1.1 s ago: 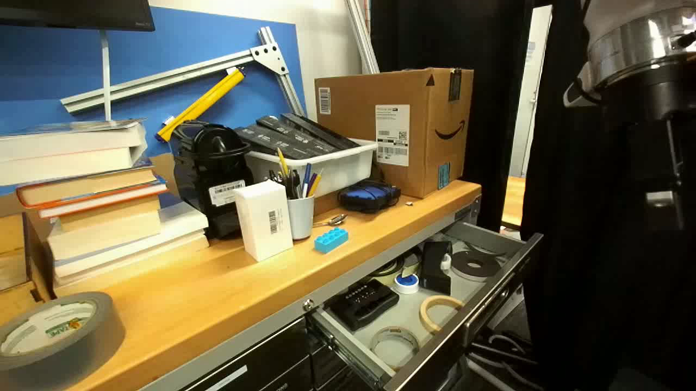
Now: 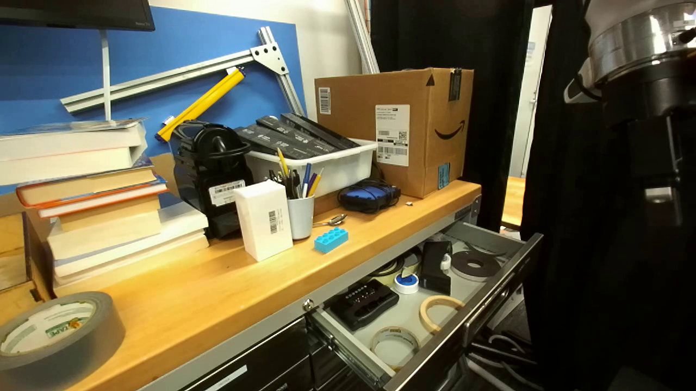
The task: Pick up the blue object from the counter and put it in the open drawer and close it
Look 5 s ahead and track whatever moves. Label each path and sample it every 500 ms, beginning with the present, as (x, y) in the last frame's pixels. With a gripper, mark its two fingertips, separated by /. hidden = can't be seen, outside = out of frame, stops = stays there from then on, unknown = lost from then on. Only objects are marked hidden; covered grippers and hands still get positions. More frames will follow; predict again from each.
blue toy brick: (331, 240) (331, 240) (331, 240) (331, 240) (334, 239) (336, 238) (357, 246) (394, 261) (431, 276) (428, 317) (425, 327)
gripper: (670, 223)/(666, 227) (604, 228)/(598, 235) (448, 230)/(418, 251) (389, 234)/(354, 256) (362, 223)/(330, 245) (356, 227)/(325, 248) (350, 233)/(327, 248) (388, 233)/(365, 248) (454, 270)/(430, 283) (457, 291)/(424, 307) (515, 299)/(486, 320)

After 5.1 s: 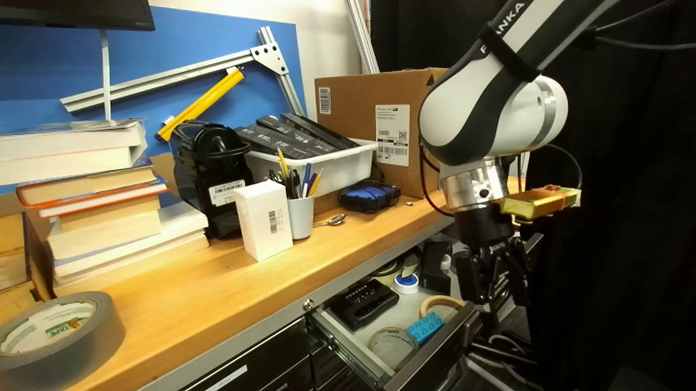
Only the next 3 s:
blue toy brick: (425, 327) (425, 327) (405, 314) (376, 296) hidden hidden hidden
gray metal drawer with black front: (426, 301) (426, 301) (407, 293) (380, 281) (365, 275) stops
gripper: (522, 304)/(494, 326) (522, 345)/(493, 373) (467, 331)/(436, 358) (417, 282)/(386, 308) (396, 262)/(363, 285) (438, 303)/(403, 331) (461, 308)/(423, 337)

